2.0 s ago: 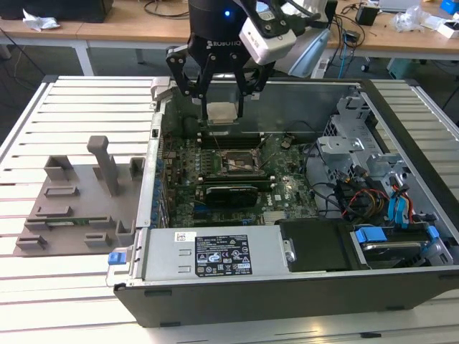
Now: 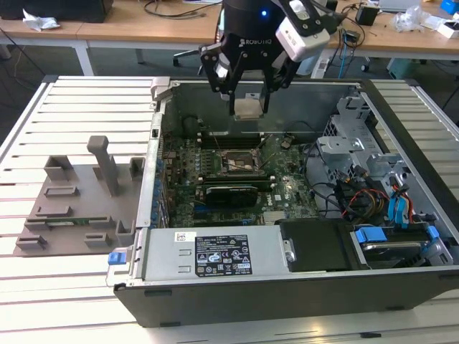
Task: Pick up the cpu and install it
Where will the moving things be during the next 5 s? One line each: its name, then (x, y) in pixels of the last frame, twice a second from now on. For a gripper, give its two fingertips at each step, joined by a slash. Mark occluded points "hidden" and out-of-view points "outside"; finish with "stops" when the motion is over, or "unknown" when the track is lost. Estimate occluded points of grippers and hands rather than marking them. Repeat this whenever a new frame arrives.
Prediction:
silver square CPU: (248, 108) (250, 113) (252, 117) (254, 122) (255, 127) (257, 132) (258, 137) (257, 136) stops
gripper: (261, 112)/(233, 114) (261, 112)/(234, 114) (262, 118)/(236, 120) (264, 123)/(239, 125) (268, 131)/(243, 133) (269, 136)/(245, 138) (269, 140)/(246, 142) (268, 139)/(245, 140) stops

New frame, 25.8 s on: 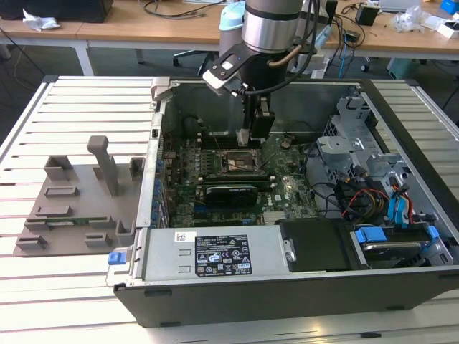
silver square CPU: (247, 138) (247, 138) (246, 139) (246, 139) (244, 139) (242, 140) (242, 141) (241, 142) stops
gripper: (252, 148)/(248, 132) (252, 148)/(248, 133) (252, 149)/(248, 134) (252, 148)/(248, 133) (250, 149)/(247, 134) (247, 149)/(243, 134) (246, 149)/(242, 135) (245, 151)/(242, 136) (245, 152)/(242, 138) stops

